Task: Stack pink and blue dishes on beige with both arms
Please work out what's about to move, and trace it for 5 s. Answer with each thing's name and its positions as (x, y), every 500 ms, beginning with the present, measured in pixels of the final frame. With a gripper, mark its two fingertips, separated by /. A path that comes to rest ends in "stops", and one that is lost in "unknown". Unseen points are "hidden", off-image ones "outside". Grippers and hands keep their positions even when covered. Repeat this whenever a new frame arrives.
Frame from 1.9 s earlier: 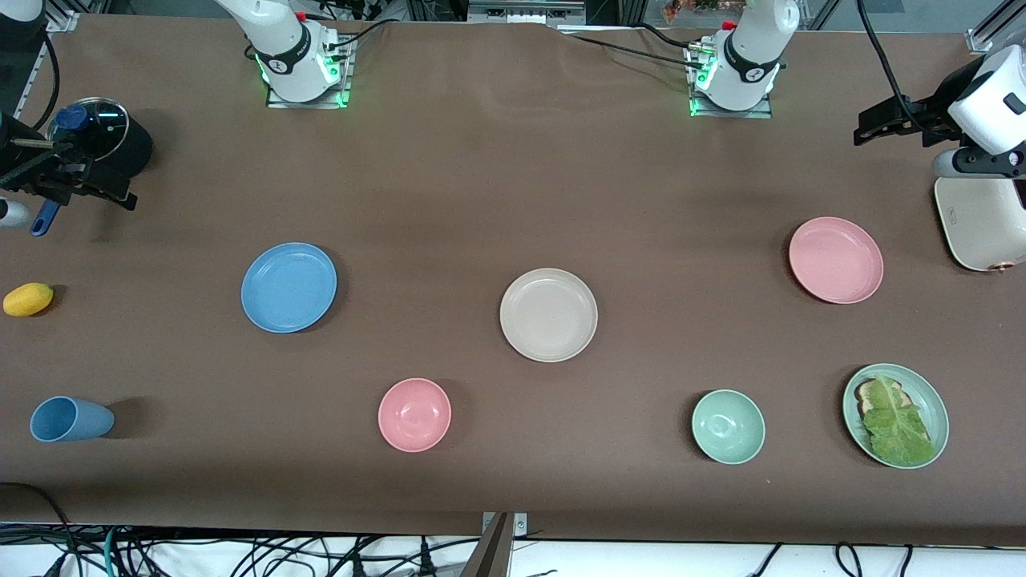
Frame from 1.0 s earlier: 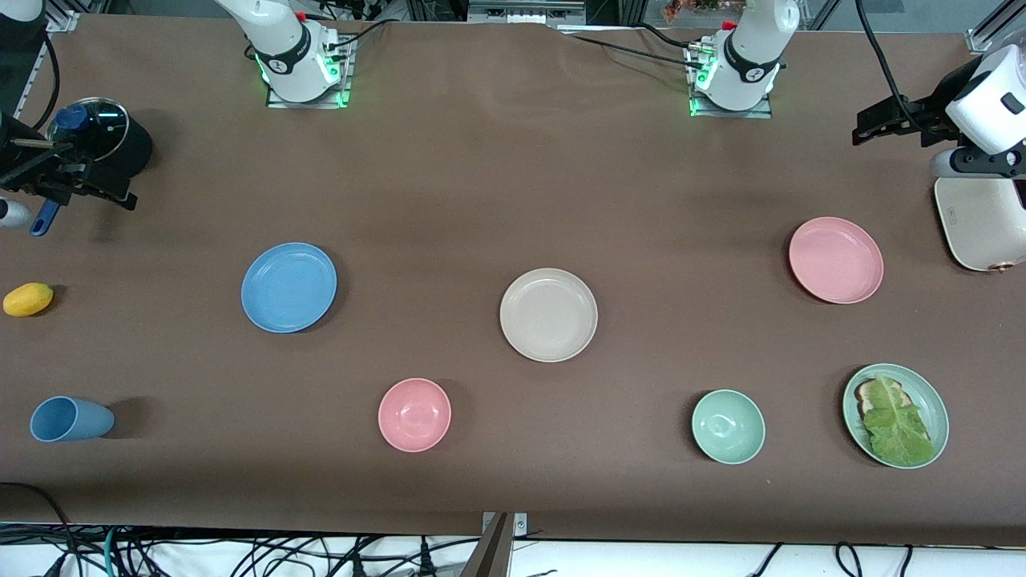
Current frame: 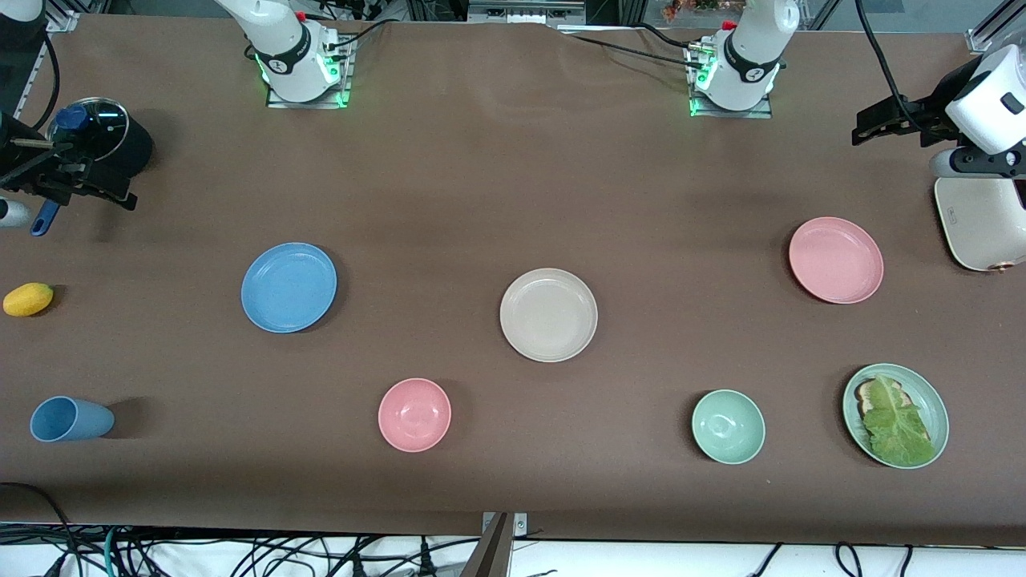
robot's left gripper: (855, 138)/(919, 140) (851, 139)/(914, 141) (847, 154)/(909, 157) (823, 202)/(880, 205) (826, 218)/(882, 220) (859, 238)/(909, 247) (890, 223)/(931, 232) (885, 216)/(919, 225) (881, 234)/(916, 246) (871, 243)/(904, 256) (867, 245)/(899, 258)

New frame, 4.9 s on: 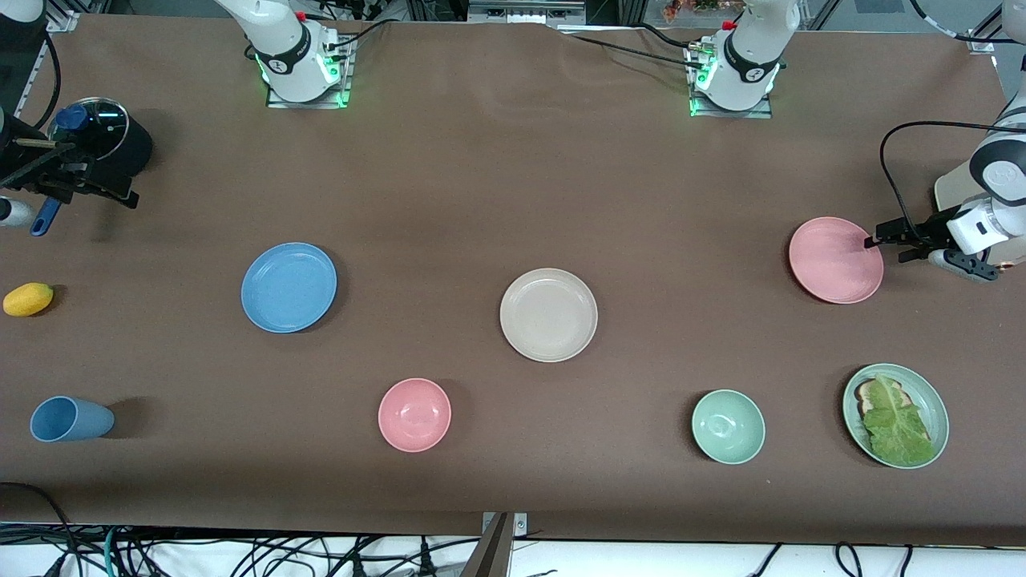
pink plate: (835, 260) (835, 260) (835, 260) (835, 260) (835, 260) (818, 263) (764, 274) (704, 283) (635, 290) (588, 302) (559, 305)
robot's left gripper: (867, 245)/(899, 258) (859, 249)/(889, 261) (856, 252)/(885, 264) (860, 260)/(871, 264) (867, 265)/(869, 265) (878, 267)/(880, 268) (840, 276)/(842, 276) (744, 287)/(746, 288) (678, 296)/(680, 296) (630, 302)/(633, 303) (603, 303)/(605, 303)

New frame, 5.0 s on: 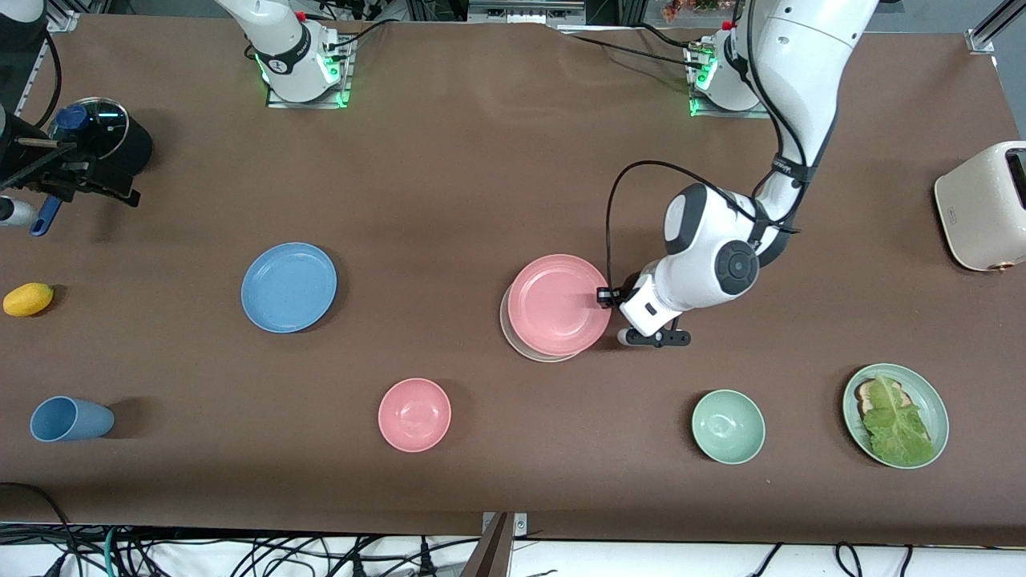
robot's left gripper: (604, 303)/(607, 303) (589, 308)/(592, 308) (590, 311)/(593, 311) (580, 313)/(604, 313) (582, 310)/(622, 311) (630, 311)/(674, 313) (698, 317)/(743, 321) (774, 314)/(816, 313) (806, 289)/(851, 287) (829, 256)/(879, 257) (846, 219)/(904, 223)
robot's right gripper: (75, 197)/(135, 202) (75, 197)/(135, 202) (75, 197)/(135, 202) (75, 197)/(135, 202) (75, 197)/(135, 201) (106, 195)/(161, 199) (156, 240)/(203, 246) (195, 269)/(234, 274) (213, 282)/(248, 288) (229, 288)/(260, 294) (243, 290)/(252, 292)

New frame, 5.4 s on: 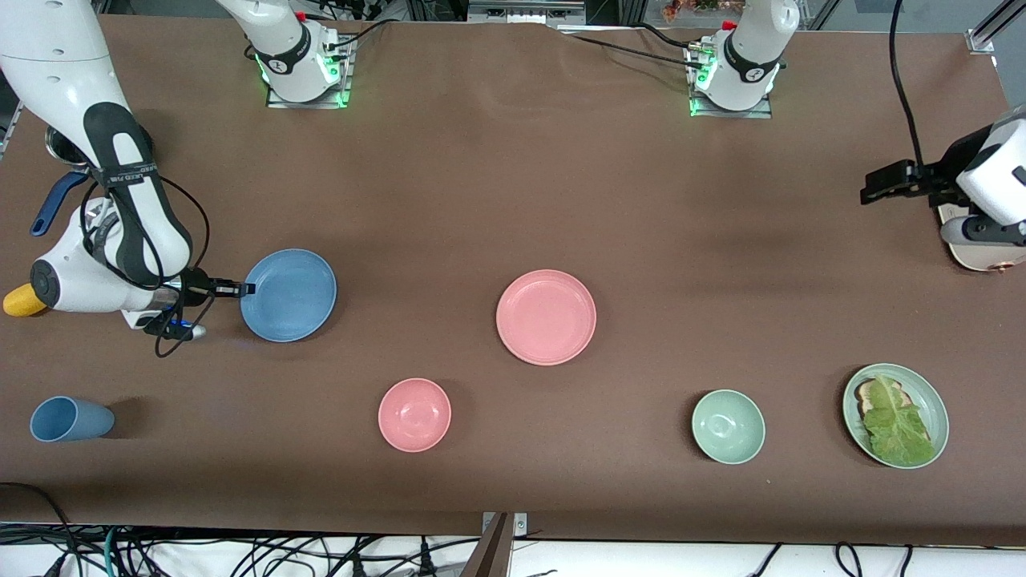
blue plate: (289, 295) (280, 291) (342, 297) (417, 305) (488, 314) (532, 325) (545, 316) stops
robot's left gripper: (864, 195)/(927, 198) (857, 155)/(919, 158) (859, 152)/(921, 155) stops
robot's right gripper: (248, 288)/(251, 288) (236, 283)/(238, 283) (250, 280)/(252, 280) (355, 277)/(357, 277) (441, 301)/(443, 302) (488, 309)/(490, 309) (501, 302)/(505, 302) (471, 303)/(502, 307) (350, 293)/(397, 301) (224, 269)/(279, 278) (128, 227)/(187, 233)

